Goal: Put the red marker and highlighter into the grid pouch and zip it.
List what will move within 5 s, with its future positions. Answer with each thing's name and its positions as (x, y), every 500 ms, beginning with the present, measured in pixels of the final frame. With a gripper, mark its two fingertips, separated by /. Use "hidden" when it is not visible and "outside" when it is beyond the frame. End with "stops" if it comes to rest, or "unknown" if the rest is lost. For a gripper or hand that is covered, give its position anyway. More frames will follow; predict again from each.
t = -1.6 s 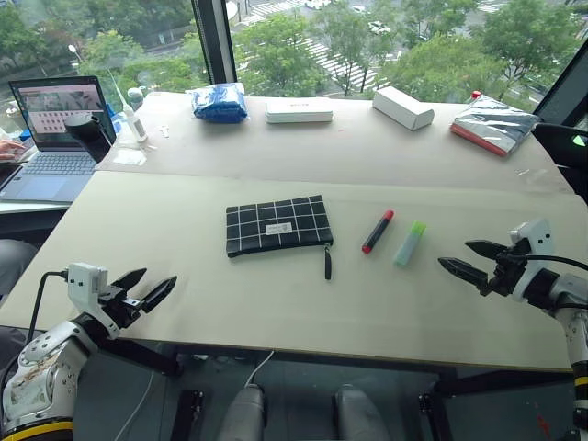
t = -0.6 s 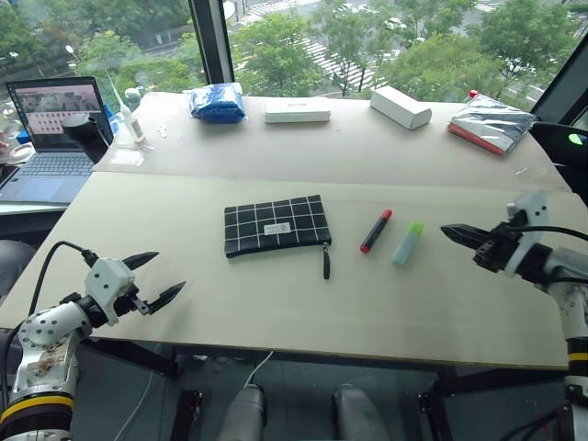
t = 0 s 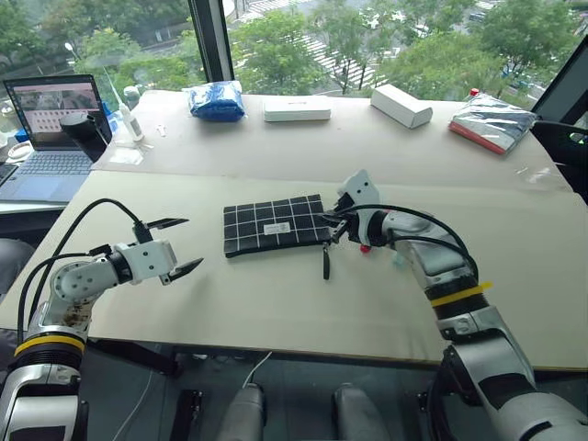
black grid pouch: (277, 226) (274, 227) (273, 227) (275, 225) (276, 222) (278, 219) (275, 213) (273, 206) (275, 202) (278, 204) (277, 207)
left gripper: (189, 220)/(204, 258) (203, 225)/(214, 264) (216, 226)/(224, 264) (227, 223)/(232, 248) (235, 232)/(236, 236) (239, 231)/(240, 234) (232, 232)/(235, 235) (231, 228)/(235, 232) (233, 226)/(237, 230) stops
right gripper: (318, 216)/(324, 213) (315, 231)/(319, 222) (313, 243)/(315, 230) (315, 243)/(317, 230) (315, 243)/(318, 230) (310, 231)/(322, 219) (323, 192)/(345, 179) (329, 198)/(353, 186) (315, 216)/(341, 203) (305, 217)/(327, 206) (303, 218)/(312, 212)

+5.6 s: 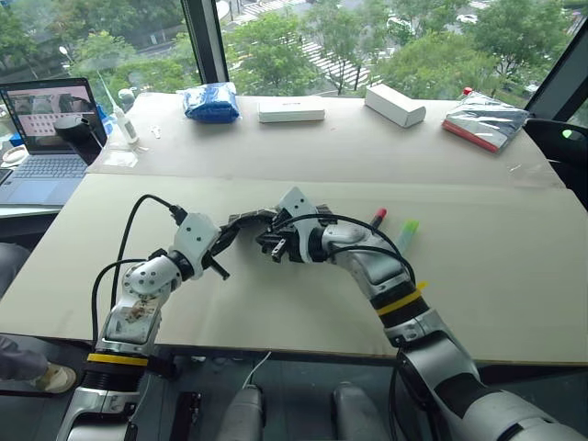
black grid pouch: (278, 221) (279, 210) (274, 189) (268, 185) (265, 186) (275, 206) (280, 205) (288, 209) (293, 212) (297, 213) (298, 214)
left gripper: (235, 226)/(240, 230) (238, 226)/(242, 229) (242, 227)/(247, 231) (244, 228)/(249, 232) (246, 231)/(250, 234) (243, 240)/(248, 243) (246, 238)/(251, 241) (251, 239)/(256, 243) (256, 242)/(261, 246) stops
right gripper: (257, 239)/(264, 234) (251, 228)/(257, 224) (246, 222)/(251, 218) (249, 217)/(255, 214) (256, 217)/(262, 213) (278, 230)/(285, 226) (277, 248)/(289, 229) (349, 230)/(372, 216) (392, 227)/(423, 222) (389, 239)/(422, 236) (392, 245)/(415, 242)

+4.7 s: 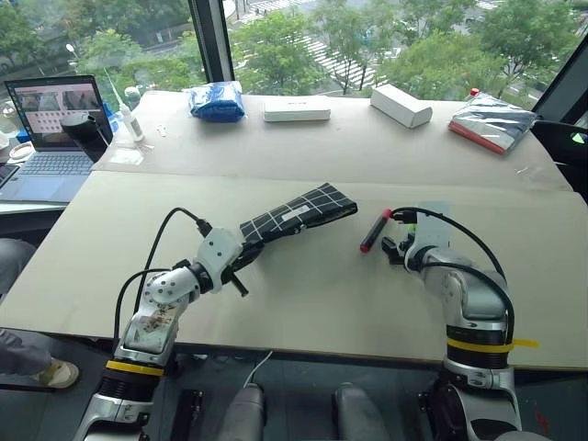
green highlighter: (409, 243) (405, 239) (410, 232) (379, 202) (358, 227) (370, 229) (363, 228) (361, 229) (362, 226) (345, 233) (345, 234)
left gripper: (260, 242)/(265, 245) (259, 241)/(264, 244) (256, 240)/(261, 243) (257, 242)/(262, 245) (260, 244)/(265, 248) (262, 246)/(266, 250) (267, 254)/(271, 259) (271, 261)/(275, 265) (273, 263)/(277, 267) stops
right gripper: (384, 243)/(418, 241) (398, 245)/(413, 243) (401, 240)/(416, 237) (376, 213)/(385, 197) (357, 236)/(364, 220) (368, 238)/(377, 221) (363, 237)/(371, 222) (361, 239)/(370, 224) (362, 237)/(372, 223) (343, 244)/(354, 230) (342, 244)/(354, 232)

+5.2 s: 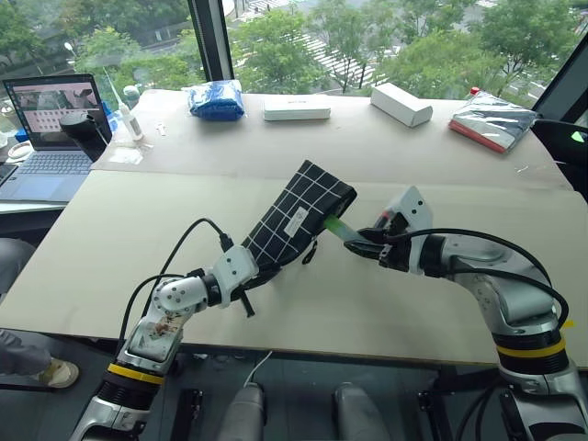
black grid pouch: (299, 217) (301, 233) (300, 245) (303, 246) (308, 244) (301, 229) (296, 228) (298, 230) (300, 231) stops
red marker: (377, 232) (377, 232) (377, 232) (377, 232) (377, 232) (377, 232) (377, 232) (377, 232) (377, 232) (377, 231) (385, 220)
green highlighter: (347, 233) (338, 238) (328, 250) (327, 250) (330, 245) hidden hidden hidden hidden hidden hidden
left gripper: (277, 265)/(280, 269) (273, 269)/(275, 274) (271, 276)/(273, 280) (274, 276)/(276, 281) (278, 271)/(280, 276) (271, 254)/(274, 259) (263, 250)/(266, 255) (267, 255)/(270, 259) (271, 257)/(274, 262) stops
right gripper: (344, 243)/(356, 232) (338, 247)/(346, 232) (323, 259)/(333, 243) (316, 260)/(329, 238) (317, 258)/(332, 225) (342, 238)/(349, 204) (357, 220)/(376, 202) (362, 214)/(390, 207) (363, 222)/(393, 216) (365, 233)/(386, 229) (378, 229)/(391, 225)

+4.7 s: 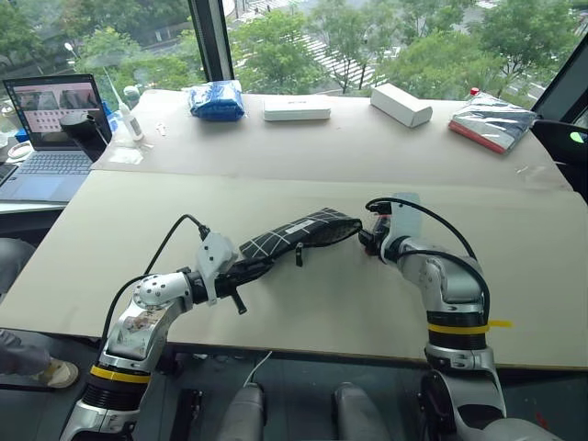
black grid pouch: (300, 233) (302, 235) (304, 236) (306, 238) (309, 239) (311, 240) (310, 242) (307, 236) (310, 236) stops
red marker: (378, 231) (391, 212) (382, 226) (371, 240) (372, 238) (362, 241) (344, 242) (334, 231) hidden hidden hidden
left gripper: (271, 260)/(274, 265) (271, 262)/(274, 267) (273, 263)/(275, 268) (276, 265)/(279, 269) (279, 266)/(281, 271) (282, 268)/(284, 272) (285, 270)/(287, 275) (286, 270)/(288, 275) stops
right gripper: (367, 237)/(382, 233) (385, 224)/(397, 220) (384, 236)/(390, 229) (377, 245)/(381, 236) (379, 243)/(382, 233) (367, 246)/(370, 236) (344, 248)/(349, 236) (337, 242)/(342, 215) (351, 264)/(359, 235) (325, 279)/(338, 257) (311, 273)/(323, 257)

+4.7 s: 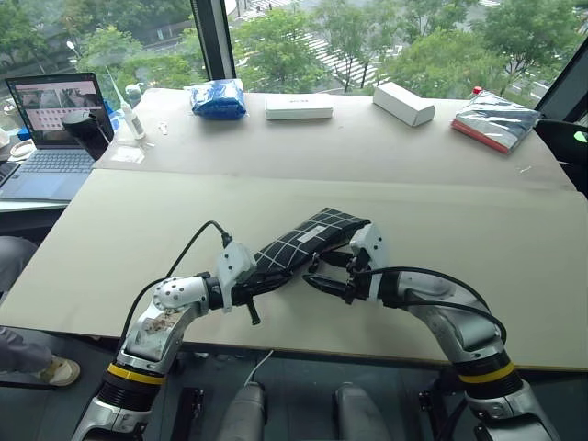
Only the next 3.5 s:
black grid pouch: (311, 239) (314, 240) (316, 241) (319, 240) (320, 240) (325, 243) (336, 249) (336, 252)
left gripper: (289, 271)/(292, 276) (290, 270)/(293, 275) (290, 269)/(293, 274) (291, 268)/(294, 273) (292, 268)/(294, 273) (295, 269)/(297, 274) (296, 256)/(296, 270) (274, 235)/(283, 262)
right gripper: (302, 277)/(318, 256) (317, 270)/(327, 257) (331, 264)/(336, 258) (366, 251)/(373, 244) (385, 253)/(397, 241) (423, 248)/(439, 233) (426, 279)/(444, 261) (437, 272)/(455, 256)

